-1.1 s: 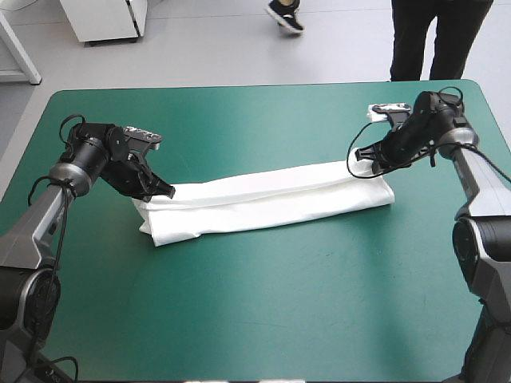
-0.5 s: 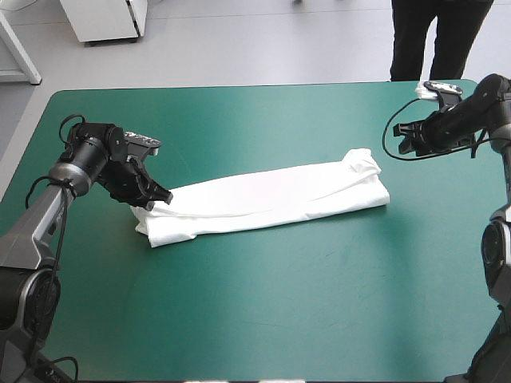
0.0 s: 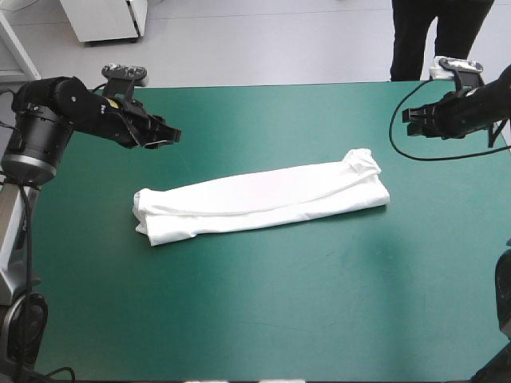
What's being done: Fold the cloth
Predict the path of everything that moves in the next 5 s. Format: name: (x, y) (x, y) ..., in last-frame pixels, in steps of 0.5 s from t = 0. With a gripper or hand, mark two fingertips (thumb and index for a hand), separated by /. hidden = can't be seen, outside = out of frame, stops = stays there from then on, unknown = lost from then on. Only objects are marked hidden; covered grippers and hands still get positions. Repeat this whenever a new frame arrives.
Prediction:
white cloth: (262, 199) (262, 199) (262, 199) (262, 199) (262, 199) (260, 199) (260, 197) (262, 193) (263, 189) (260, 189) (254, 189)
left gripper: (172, 143)/(160, 147) (257, 171)/(247, 172) (261, 182)/(254, 183) (264, 192)/(258, 193) (266, 199)/(261, 200) (266, 199)/(261, 200) (266, 199)/(261, 200) (268, 199)/(263, 200) (271, 199)/(266, 200) (260, 176)/(254, 178) (241, 138)/(235, 140)
right gripper: (408, 132)/(417, 131) (407, 147)/(417, 146) (392, 159)/(404, 161) (377, 170)/(391, 176) (360, 177)/(376, 184) (352, 177)/(363, 182) (353, 172)/(359, 174) (354, 161)/(359, 162) (354, 150)/(359, 152) (346, 146)/(351, 148) (333, 140)/(338, 143)
passerby's hand: outside outside outside outside outside outside (34, 13)/(48, 31) (84, 13)/(92, 29) (172, 14)/(167, 25) outside outside

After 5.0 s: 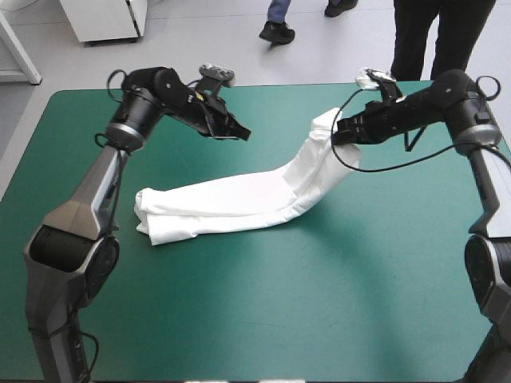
white cloth: (254, 189) (223, 193) (209, 203) (206, 205) (205, 206) (205, 206) (204, 206) (202, 207) (251, 192) (311, 175) (381, 179)
left gripper: (241, 138)/(235, 140) (179, 84)/(178, 97) (159, 75)/(157, 83) (156, 95)/(154, 103) (155, 98)/(153, 106) (154, 97)/(152, 105) (154, 97)/(152, 105) (154, 97)/(152, 105) (160, 97)/(158, 106) (166, 97)/(164, 107) (172, 98)/(169, 107)
right gripper: (333, 140)/(338, 143) (231, 144)/(236, 147) (195, 175)/(200, 178) (182, 195)/(191, 194) (213, 191)/(226, 190) (253, 182)/(268, 183) (257, 186)/(273, 187) (245, 195)/(259, 196) (295, 185)/(305, 186) (357, 171)/(363, 172) (431, 182)/(435, 184)

